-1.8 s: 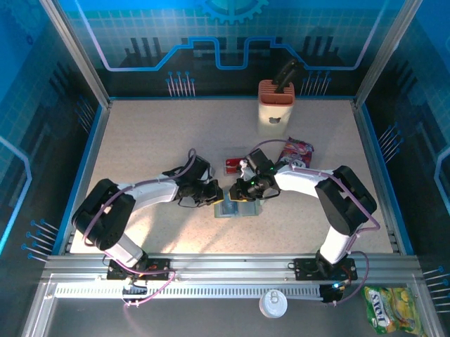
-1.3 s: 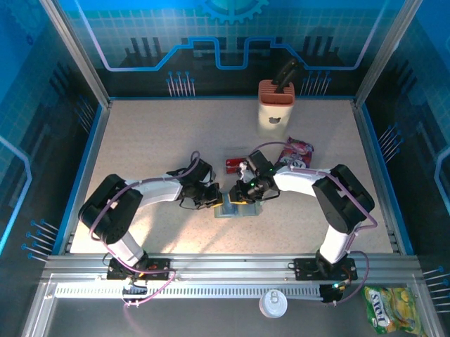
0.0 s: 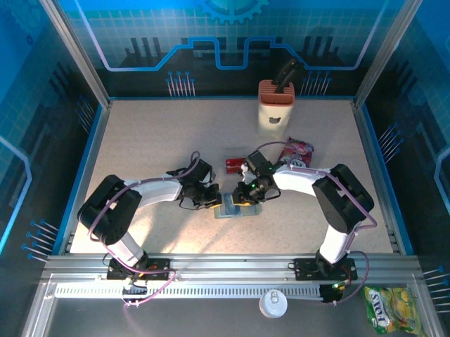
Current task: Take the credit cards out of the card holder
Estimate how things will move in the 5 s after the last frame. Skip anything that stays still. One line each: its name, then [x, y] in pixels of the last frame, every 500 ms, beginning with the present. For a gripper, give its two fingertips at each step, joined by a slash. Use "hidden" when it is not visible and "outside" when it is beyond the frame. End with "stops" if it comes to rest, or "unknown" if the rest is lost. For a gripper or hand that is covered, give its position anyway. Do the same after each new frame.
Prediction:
blue credit card: [229, 205] [230, 204] [230, 204] [230, 203] [230, 203] [230, 203] [232, 202] [236, 201] [239, 196] [239, 178] [240, 161]
robot's right gripper: [234, 203]/[239, 204] [234, 201]/[238, 201] [235, 201]/[239, 201] [235, 201]/[239, 201] [235, 201]/[240, 201] [234, 203]/[239, 204] [233, 203]/[236, 204] [239, 203]/[239, 204] [244, 199]/[244, 199] [247, 176]/[247, 176] [249, 160]/[249, 160]

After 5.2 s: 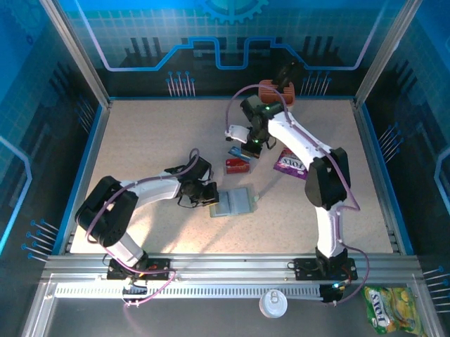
robot's right gripper: [245, 154]/[245, 154] [244, 145]/[244, 145] [246, 155]/[246, 153] [247, 151]/[247, 147] [240, 143]/[241, 138] [234, 148]/[235, 143] [234, 148]/[236, 143] [226, 163]/[230, 158] [223, 187]/[226, 186] [222, 198]/[226, 199] [221, 202]/[227, 202]

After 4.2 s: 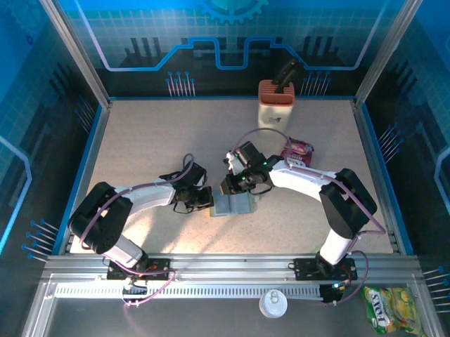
robot's left gripper: [211, 205]/[211, 205] [212, 204]/[212, 204] [212, 204]/[212, 204] [212, 204]/[212, 204] [212, 204]/[212, 204] [212, 204]/[212, 204] [216, 198]/[218, 198] [218, 200]/[222, 198] stops
robot's right gripper: [223, 191]/[225, 191] [222, 201]/[227, 201] [222, 203]/[227, 203] [221, 204]/[226, 204] [223, 205]/[228, 205] stops

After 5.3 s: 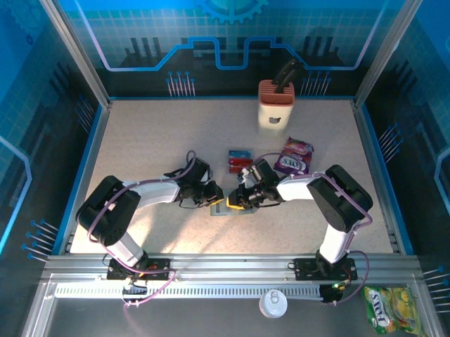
robot's left gripper: [220, 200]/[222, 198] [227, 197]/[230, 196] [237, 196]/[239, 195] [240, 197]/[244, 195] [239, 194]/[244, 192] [227, 191]/[232, 189] [218, 198]/[220, 197] [215, 201]/[215, 200] stops
robot's right gripper: [228, 204]/[231, 206] [235, 198]/[239, 199] [243, 194]/[247, 195] [245, 195]/[249, 196] [246, 192]/[251, 193] [239, 196]/[244, 197] [230, 201]/[234, 202] [227, 201]/[232, 201] [226, 201]/[230, 201] stops

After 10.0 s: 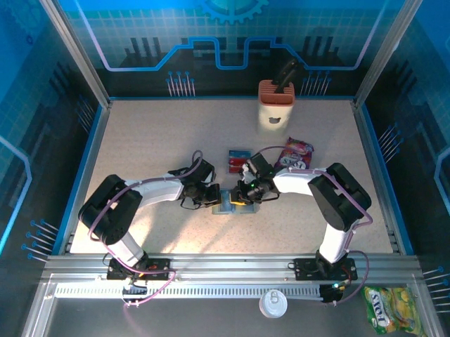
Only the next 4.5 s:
blue credit card: [228, 201] [229, 201] [230, 201] [235, 198] [240, 194] [244, 183] [248, 170] [241, 156] stops
robot's left gripper: [219, 203]/[219, 203] [219, 203]/[219, 203] [219, 203]/[219, 203] [219, 203]/[219, 203] [218, 203]/[218, 203] [218, 200]/[218, 199] [215, 197]/[216, 197] [211, 198]/[213, 197] stops
robot's right gripper: [232, 201]/[234, 202] [233, 202]/[234, 202] [235, 202]/[237, 203] [238, 201]/[239, 201] [244, 197]/[244, 197] [249, 184]/[249, 184] [255, 171]/[255, 171] [248, 157]/[248, 157] [244, 151]/[244, 151] [246, 152]/[246, 149]

